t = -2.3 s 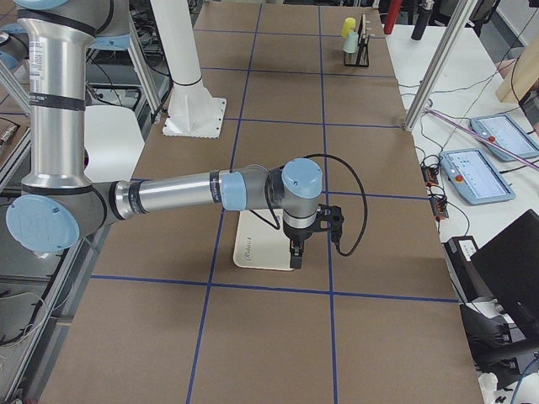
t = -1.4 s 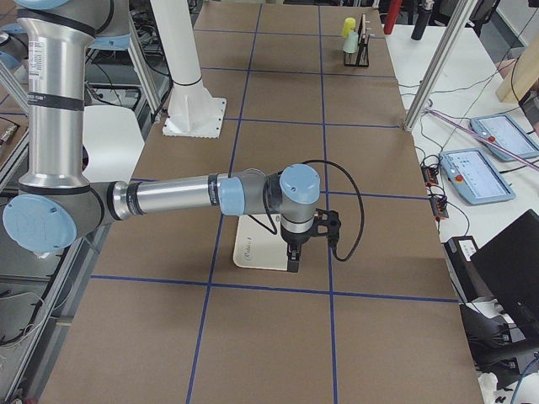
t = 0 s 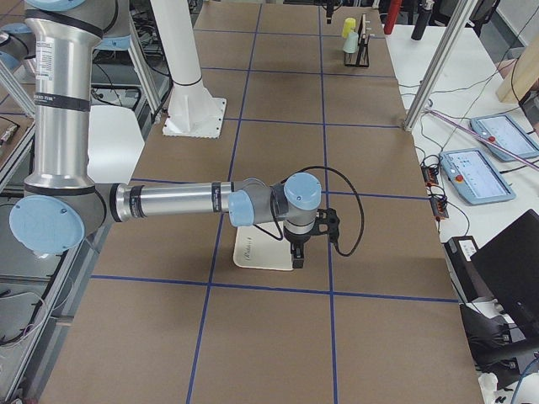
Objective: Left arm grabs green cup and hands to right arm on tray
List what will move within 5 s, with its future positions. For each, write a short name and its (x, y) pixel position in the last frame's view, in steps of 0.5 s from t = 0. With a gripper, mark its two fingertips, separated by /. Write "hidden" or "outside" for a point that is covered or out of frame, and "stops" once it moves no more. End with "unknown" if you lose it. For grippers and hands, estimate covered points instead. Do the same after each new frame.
pale green cup: (351, 42) (351, 42) (351, 42) (351, 42) (351, 42) (352, 41) (353, 40) (353, 38) (351, 30) (349, 22) (340, 19)
robot's left gripper: (329, 14)/(326, 23) (338, 28)/(336, 37) (343, 33)/(342, 42) (345, 35)/(344, 44) (348, 36)/(347, 45) (349, 36)/(348, 45) (350, 37)/(349, 44) (353, 33)/(352, 40) (351, 28)/(351, 35) (347, 16)/(347, 23) (336, 10)/(337, 16)
robot's right gripper: (293, 236)/(295, 263) (293, 236)/(295, 263) (292, 235)/(294, 262) (291, 234)/(294, 261) (291, 234)/(294, 261) (291, 234)/(294, 260) (291, 234)/(294, 260) (291, 233)/(294, 260) (291, 233)/(294, 259) (293, 231)/(296, 257) (296, 218)/(300, 242)

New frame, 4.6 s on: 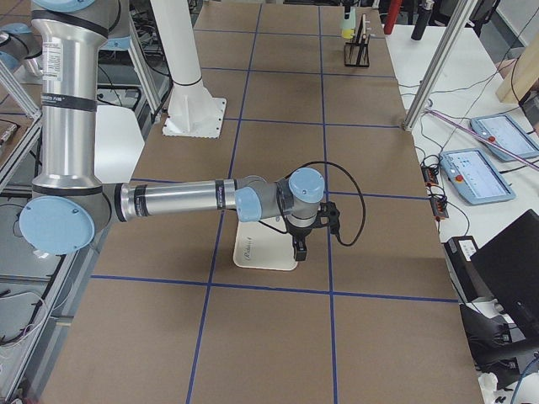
pale green cup: (349, 20) (336, 19) (325, 18) (318, 18) (312, 18) (314, 22) (315, 25) (308, 25) (299, 24) (291, 22) (289, 21)
robot's left gripper: (345, 12)/(345, 19) (332, 11)/(332, 16) (321, 14)/(323, 18) (309, 18)/(313, 17) (307, 16)/(312, 13) (309, 23)/(315, 16) (309, 27)/(316, 16) (301, 28)/(309, 15) (288, 30)/(297, 17) (285, 24)/(295, 9) (284, 24)/(294, 9)
robot's right gripper: (293, 230)/(297, 255) (296, 212)/(298, 235) (294, 197)/(295, 219) (299, 169)/(298, 190) (300, 135)/(297, 156) (299, 114)/(294, 135) (300, 92)/(294, 114) (298, 69)/(290, 92) (295, 48)/(286, 71) (285, 39)/(276, 61) (285, 34)/(276, 56)

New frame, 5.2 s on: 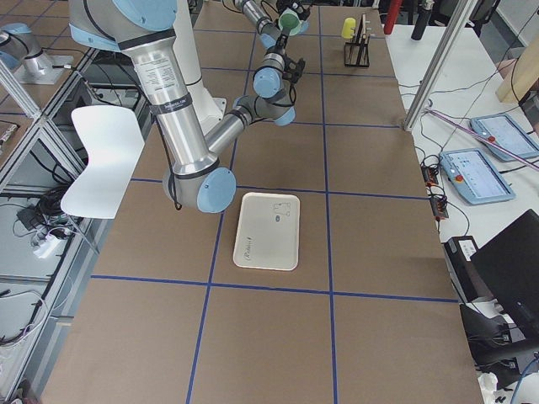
pale green cup: (289, 21) (288, 22) (286, 23) (284, 24) (283, 25) (283, 25) (283, 27) (282, 33) (281, 64) (290, 97) hidden
robot's left gripper: (283, 25)/(293, 10) (281, 27)/(291, 13) (279, 28)/(290, 15) (277, 29)/(288, 15) (277, 29)/(288, 15) (278, 30)/(288, 17) (276, 32)/(290, 14) (277, 31)/(291, 11) (293, 38)/(305, 19) (318, 19)/(327, 4) (328, 2)/outside
robot's right gripper: (286, 32)/(277, 54) (284, 31)/(276, 51) (284, 30)/(276, 50) (284, 31)/(276, 49) (282, 30)/(277, 45) (280, 33)/(278, 39) (279, 36)/(279, 37) (278, 39)/(278, 40) (277, 70)/(276, 71) (288, 111)/(288, 112) (290, 157)/(289, 158)

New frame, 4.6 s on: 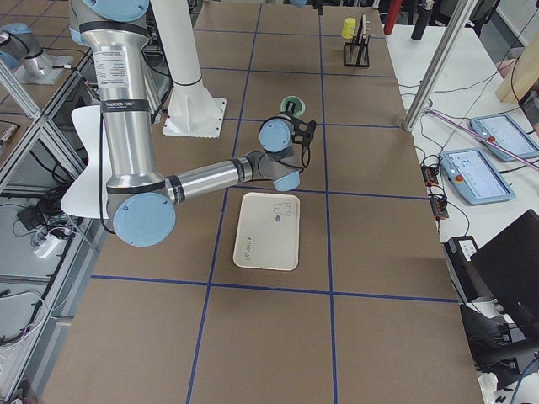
pale green cup: (292, 107) hidden hidden hidden (262, 223) stops
robot's left gripper: (324, 11)/outside (329, 0)/outside outside outside outside outside outside outside outside outside/(302, 1) outside/(291, 2)
robot's right gripper: (291, 123)/(290, 124) (287, 171)/(287, 172) (284, 206)/(284, 207) (273, 221)/(273, 222) (265, 221)/(265, 222) (260, 226)/(260, 227) (260, 228)/(259, 229) (265, 217)/(261, 233) (280, 205)/(277, 230) (282, 218)/(282, 246) (280, 230)/(280, 258)

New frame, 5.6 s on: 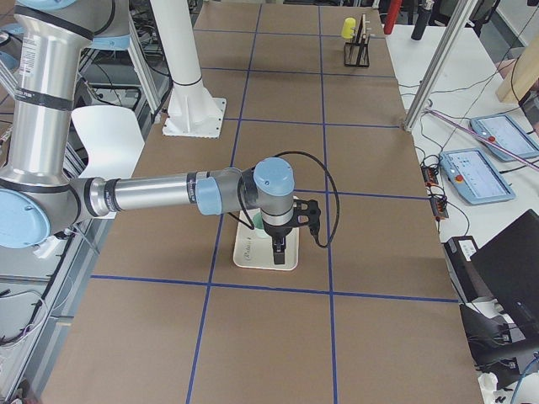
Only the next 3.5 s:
robot's right gripper: (280, 232)/(281, 259) (286, 224)/(287, 251) (288, 221)/(290, 248) (289, 221)/(291, 247) (294, 219)/(296, 245) (298, 215)/(301, 241) (295, 215)/(298, 241) (289, 221)/(290, 247)

